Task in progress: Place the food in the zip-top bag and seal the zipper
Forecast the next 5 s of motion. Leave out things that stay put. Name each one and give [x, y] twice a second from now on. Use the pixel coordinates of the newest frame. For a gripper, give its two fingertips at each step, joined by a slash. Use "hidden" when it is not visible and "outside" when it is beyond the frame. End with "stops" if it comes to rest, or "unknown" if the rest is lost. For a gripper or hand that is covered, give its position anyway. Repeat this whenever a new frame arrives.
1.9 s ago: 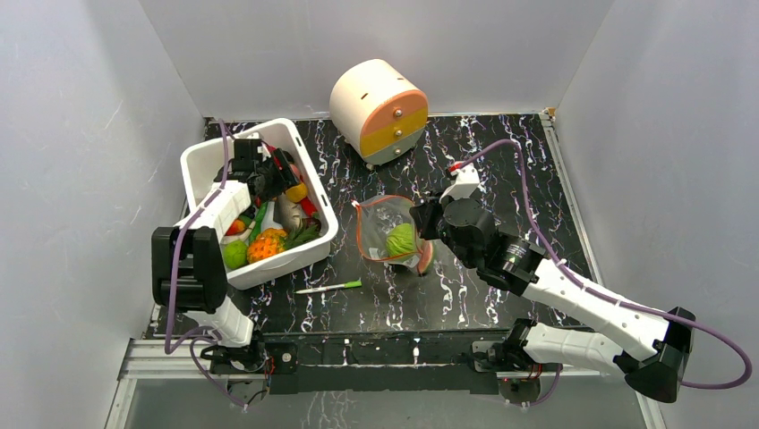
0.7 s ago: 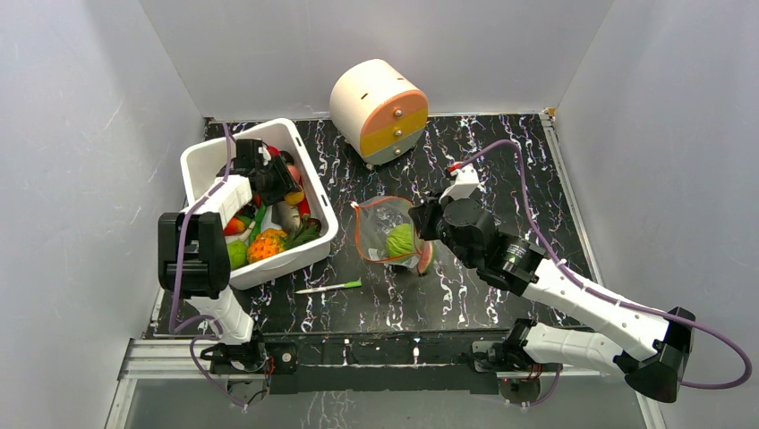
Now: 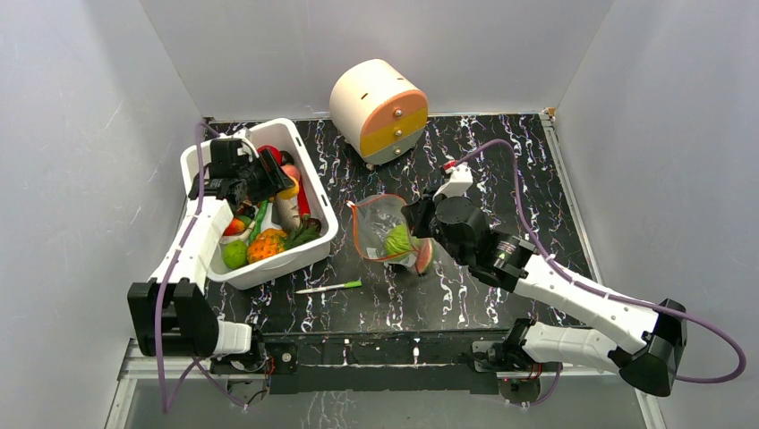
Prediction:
clear zip-top bag with orange zipper: [391, 233] [388, 233] [389, 233] [387, 234] [384, 234] [382, 235] [382, 235] [389, 234] [407, 230] stops
orange fruit: [287, 187] [304, 195] [342, 208] [352, 219] [360, 231] [367, 242] [368, 243] [377, 242] [398, 238] [395, 242] [394, 243]
green cabbage: [400, 242] [400, 244] [399, 244] [396, 243] [394, 241] [391, 239] [391, 239] [399, 238] [419, 235] [417, 239] [415, 240]
robot's left gripper: [280, 191]/[293, 184] [298, 198]/[309, 193] [337, 210]/[347, 208] [350, 213]/[360, 211] [354, 221]/[365, 219] [346, 216]/[365, 214] [331, 214]/[353, 212] [343, 223]/[346, 223] [370, 207]/[370, 207] [375, 213]/[375, 213] [352, 212]/[371, 210]
robot's right gripper: [404, 208]/[404, 208] [394, 208]/[394, 208] [388, 207]/[388, 207] [386, 206]/[386, 206] [385, 206]/[385, 206] [386, 206]/[386, 206] [387, 205]/[387, 205] [389, 206]/[389, 206] [420, 194]/[420, 194] [410, 214]/[410, 214] [406, 213]/[406, 213]

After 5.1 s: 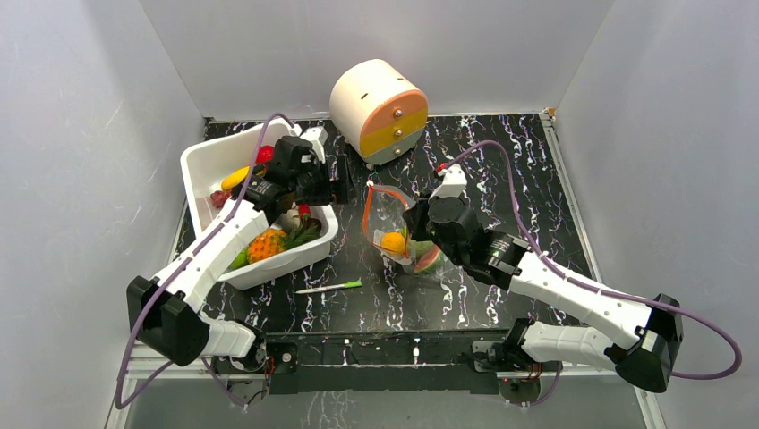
red apple: [267, 158] [267, 158] hidden hidden hidden hidden [267, 158] [267, 158] [268, 159] [275, 167] [283, 174]
robot's left gripper: [326, 195]/[358, 195] [268, 177]/[303, 173] [253, 176]/[281, 167] [252, 161]/[275, 151] [259, 165]/[280, 156] [261, 160]/[275, 154] [252, 161]/[277, 151] [251, 156]/[277, 148] [256, 154]/[275, 147] [255, 154]/[275, 145] [275, 180]/[294, 173]

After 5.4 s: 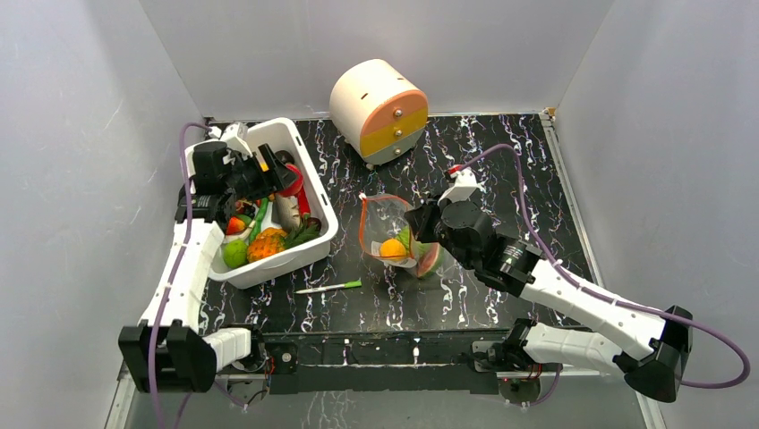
orange fruit: [393, 250] [392, 249] [390, 247] [387, 244] [387, 246] [388, 246] [394, 243] [396, 241] [398, 238] [398, 231] [402, 232]
red apple: [288, 180] [315, 194] [349, 214] [369, 229] [370, 240] [371, 246] [375, 240] [378, 237] [392, 243] [400, 250] [399, 255]
green cabbage: [413, 241] [413, 241] [412, 242] [410, 242] [405, 241] [404, 240] [410, 239] [415, 238] [415, 237] [408, 231] [392, 232]
watermelon slice: [428, 258] [428, 258] [428, 258] [427, 258] [427, 258] [428, 258] [434, 258] [437, 258] [432, 265] [419, 270] [404, 273]
robot's left gripper: [277, 182]/[296, 176] [307, 196]/[320, 191] [344, 213]/[357, 210] [365, 232]/[381, 229] [356, 225]/[380, 221] [334, 221]/[351, 221] [343, 247]/[353, 247] [357, 248]/[363, 247] [368, 246]/[368, 246] [377, 229]/[377, 229] [384, 218]/[384, 218]
robot's right gripper: [407, 213]/[407, 213] [402, 211]/[402, 211] [402, 210]/[402, 210] [397, 209]/[397, 209] [399, 209]/[399, 209] [404, 205]/[404, 205] [411, 200]/[411, 200] [411, 200]/[411, 200] [411, 201]/[411, 201] [412, 209]/[412, 209] [422, 207]/[422, 207]

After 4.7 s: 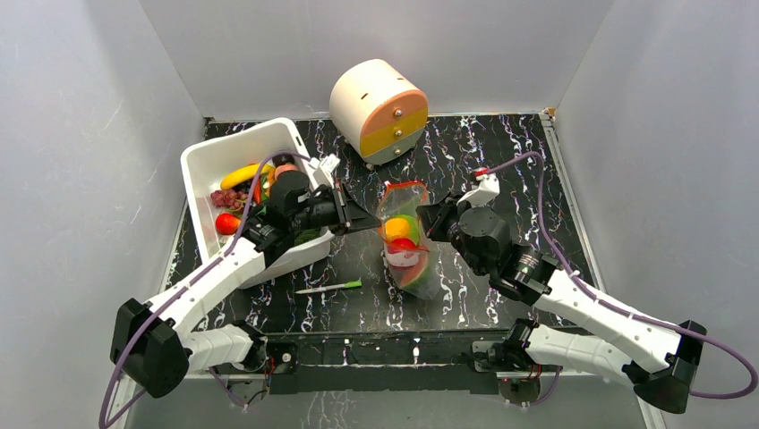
orange fruit: [397, 229] [405, 234] [407, 238] [410, 241] stops
red apple: [402, 252] [397, 257] [399, 260] [404, 262] [407, 265] stops
green cabbage: [406, 229] [385, 234] [381, 236] [383, 238] [385, 242] stops
watermelon slice: [414, 271] [398, 274] [404, 275] [413, 274] [420, 272] [422, 271] stops
robot's left gripper: [382, 223]/[382, 223] [385, 221]/[385, 221] [359, 210]/[378, 210] [312, 188]/[346, 188] [260, 180]/[288, 173] [239, 194]/[261, 181] [227, 200]/[245, 187] [229, 208]/[246, 197] [236, 205]/[242, 201] [236, 199]/[239, 197] [241, 188]/[244, 187]

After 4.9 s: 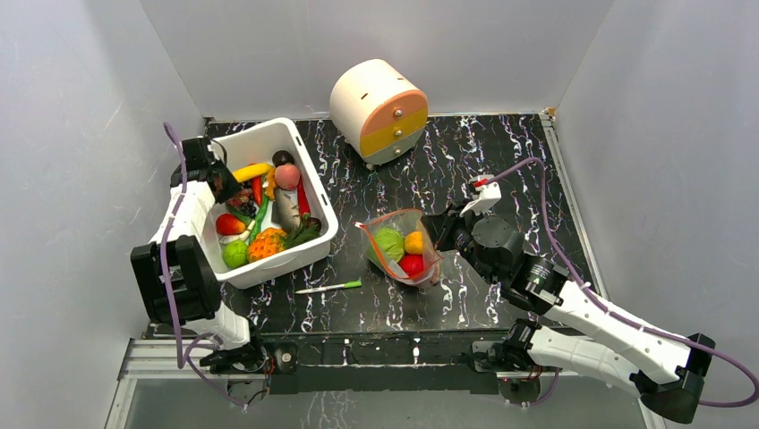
clear zip-top bag with orange zipper: [401, 248] [401, 245] [403, 240] [405, 231] [402, 228] [403, 228] [401, 229] [388, 237] stops
orange fruit: [415, 242] [415, 242] [416, 237] [416, 230] [414, 226] [413, 226] [410, 229] [403, 236] stops
red apple: [412, 264] [412, 264] [414, 258] [418, 249] [416, 245] [413, 245] [410, 246] [403, 258] [400, 262] [405, 259] [407, 259]
bunch of red grapes: [235, 196] [252, 184] [282, 176] [319, 182] [344, 195] [361, 213] [370, 213] [373, 217] [379, 236] [384, 236] [386, 238]
green cabbage: [388, 244] [388, 244] [389, 242] [390, 240] [387, 238] [385, 237] [384, 236] [376, 236] stops
watermelon slice: [426, 269] [427, 268] [430, 262] [435, 251] [432, 247] [430, 247] [427, 249] [414, 260] [409, 264] [414, 261] [417, 259]
robot's left gripper: [235, 193]/[238, 191] [253, 181]/[256, 179] [283, 178]/[286, 177] [319, 185]/[321, 185] [341, 203]/[342, 203] [358, 217]/[359, 217] [367, 215]/[368, 215] [374, 220]/[375, 220] [374, 220]/[376, 220] [368, 217]/[382, 219] [344, 222]/[359, 223]
robot's right gripper: [424, 217]/[424, 217] [420, 215]/[420, 215] [423, 204]/[423, 204] [419, 192]/[419, 192] [411, 188]/[411, 188] [407, 188]/[407, 188] [402, 191]/[402, 191] [391, 196]/[391, 196] [385, 200]/[385, 200] [393, 199]/[393, 199] [397, 200]/[397, 200]

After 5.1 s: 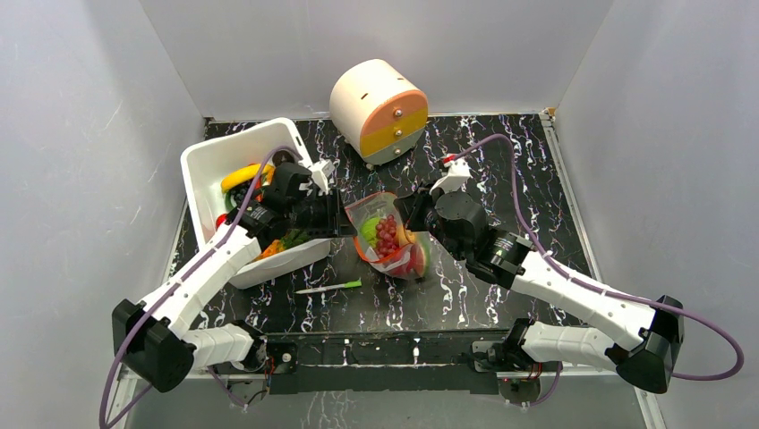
clear zip-top bag with orange zipper: [389, 237] [394, 233] [403, 233] [400, 236] [398, 236] [398, 237] [398, 237] [398, 237] [400, 238] [406, 241] [407, 241]
orange fruit: [406, 236] [409, 235] [414, 236] [416, 238] [416, 238] [417, 238] [417, 238] [418, 238] [420, 239] stops
bunch of red grapes: [387, 238] [392, 233] [399, 232] [397, 236] [398, 236] [399, 236] [400, 236] [400, 236] [402, 237] [407, 241] [408, 241]
green cabbage: [377, 231] [384, 225] [396, 221] [393, 225] [393, 225] [393, 225] [392, 226] [391, 226] [393, 228] [399, 231] [400, 231]
watermelon slice: [417, 258] [412, 265] [415, 267] [420, 264] [420, 264] [421, 264] [422, 264] [425, 263] [427, 264] [433, 267] [434, 267]
robot's left gripper: [349, 234]/[357, 233] [372, 213]/[372, 213] [384, 209]/[384, 209] [349, 200]/[368, 202] [289, 175]/[318, 171] [267, 169]/[289, 159] [267, 179]/[289, 169] [275, 177]/[297, 169] [279, 179]/[297, 172] [271, 179]/[290, 172] [271, 176]/[290, 168]
robot's right gripper: [397, 200]/[397, 200] [411, 198]/[411, 198] [412, 207]/[412, 207] [411, 207]/[411, 207] [412, 209]/[412, 209] [413, 209]/[413, 209] [414, 210]/[414, 210] [416, 210]/[416, 210] [421, 212]/[421, 212] [424, 211]/[424, 211] [427, 208]/[427, 208]

